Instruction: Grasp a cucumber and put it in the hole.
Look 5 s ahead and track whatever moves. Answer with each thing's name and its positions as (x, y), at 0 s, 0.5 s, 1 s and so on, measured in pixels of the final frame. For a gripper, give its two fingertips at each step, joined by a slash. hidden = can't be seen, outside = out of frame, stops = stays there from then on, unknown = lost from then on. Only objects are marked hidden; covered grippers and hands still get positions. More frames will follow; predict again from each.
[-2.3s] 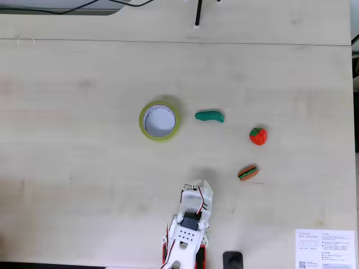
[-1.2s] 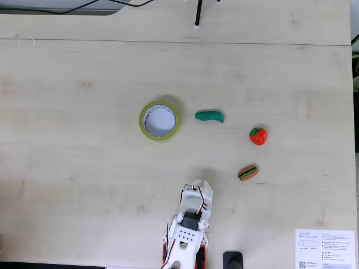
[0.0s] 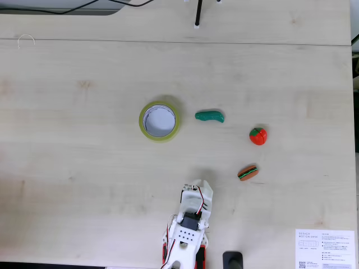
gripper: (206, 183)/(205, 183) (206, 182)/(206, 182) (217, 167)/(214, 166) (234, 128)/(221, 130) (235, 120)/(218, 131) (218, 110)/(205, 128) (212, 106)/(202, 125) (212, 100)/(203, 120) (209, 108)/(202, 124) (207, 116)/(203, 125) (207, 119)/(205, 124)

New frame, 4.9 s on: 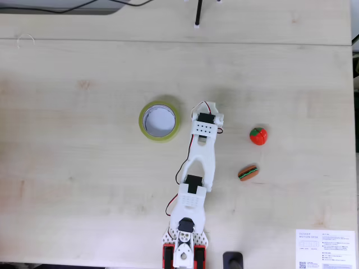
green toy cucumber: hidden hidden hidden hidden (201, 113) (180, 108) (165, 107) (156, 106) hidden hidden (160, 122)
gripper: (207, 119)/(205, 124) (206, 123)/(204, 127) (209, 125)/(207, 130) (212, 123)/(209, 127) (207, 111)/(202, 114) (178, 108)/(173, 109) (161, 109)/(155, 110) (159, 104)/(146, 104) (159, 105)/(130, 105) (169, 118)/(145, 117) (181, 147)/(166, 145)

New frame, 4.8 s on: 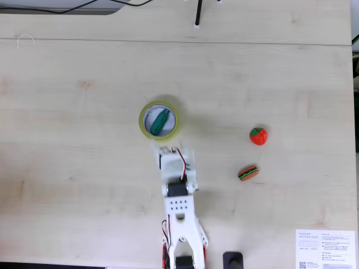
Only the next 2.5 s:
gripper: (178, 137)/(160, 135) (182, 157)/(172, 155) (188, 164)/(178, 162) (192, 169)/(188, 168) (192, 181)/(191, 181) (192, 181)/(192, 181)

